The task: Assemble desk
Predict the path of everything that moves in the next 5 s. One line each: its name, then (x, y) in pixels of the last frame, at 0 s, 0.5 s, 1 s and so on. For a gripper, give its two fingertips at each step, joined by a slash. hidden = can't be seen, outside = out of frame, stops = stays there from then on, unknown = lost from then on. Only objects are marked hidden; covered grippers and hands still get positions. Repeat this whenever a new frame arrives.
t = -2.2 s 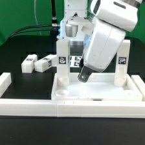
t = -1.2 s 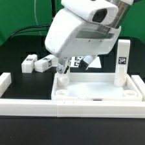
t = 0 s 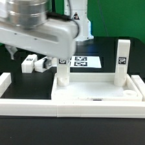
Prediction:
gripper: (17, 60)/(41, 67) (14, 62)/(37, 69) (3, 55)/(20, 60) (4, 56)/(21, 61) (17, 56)/(31, 61) (23, 53)/(38, 56) (26, 51)/(40, 55) (33, 54)/(49, 56) (36, 54)/(51, 56) (36, 56)/(51, 58) (39, 58)/(54, 61)

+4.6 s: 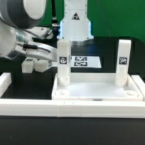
white tagged desk leg: (45, 63) (45, 63) (45, 63) (47, 63) (48, 64) (47, 55) (46, 48) (40, 49) (31, 51) (32, 54) (37, 54)
gripper: (36, 56)/(51, 59) (39, 59)/(54, 62) (39, 60)/(54, 62) (41, 60)/(51, 62) (42, 61)/(49, 62) (41, 48)/(48, 48) (40, 46)/(47, 46) (33, 41)/(41, 40) (26, 43)/(35, 43) (28, 44)/(38, 44) (32, 44)/(43, 43)

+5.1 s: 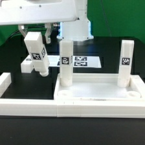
white tagged desk leg: (37, 54) (60, 54) (81, 55) (95, 58) (108, 61) (120, 61) (133, 61) (137, 62) (140, 63) (140, 64) (139, 67)
gripper: (33, 43)/(45, 43) (35, 42)/(47, 42) (80, 42)/(94, 41) (82, 45)/(95, 44) (101, 49)/(114, 48) (126, 48)/(140, 47) (129, 50)/(142, 50) (134, 55)/outside (133, 50)/outside (134, 52)/outside (132, 54)/outside

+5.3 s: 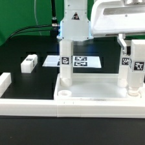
white tagged desk leg: (138, 67) (138, 68) (138, 70) (136, 72) (136, 73) (136, 73) (136, 73) (136, 73) (136, 73) (134, 72) (135, 72)
gripper: (131, 54)/(144, 54) (131, 56)/(144, 55) (130, 60)/(143, 60) (127, 61)/(144, 61) (124, 52)/outside (124, 44)/outside (123, 49)/outside (122, 54)/outside (122, 57)/outside (127, 57)/(141, 57) (129, 56)/(142, 58)

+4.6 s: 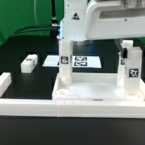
gripper: (127, 57)/(141, 57) (129, 55)/(142, 58) (133, 55)/(139, 59) (129, 53)/(143, 61) (121, 54)/outside (120, 56)/outside (121, 58)/outside (129, 58)/(143, 58) (129, 58)/(143, 59) (127, 58)/(137, 61) (129, 58)/(133, 62)

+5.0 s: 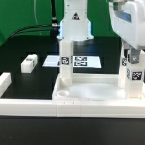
gripper: (129, 58)/(133, 62) (128, 55)/(138, 63) (123, 56)/(144, 62) (120, 57)/outside (117, 58)/outside (124, 59)/outside (129, 59)/(143, 59) (132, 58)/(144, 60) (134, 58)/(141, 61) (134, 57)/(144, 63) (132, 56)/outside

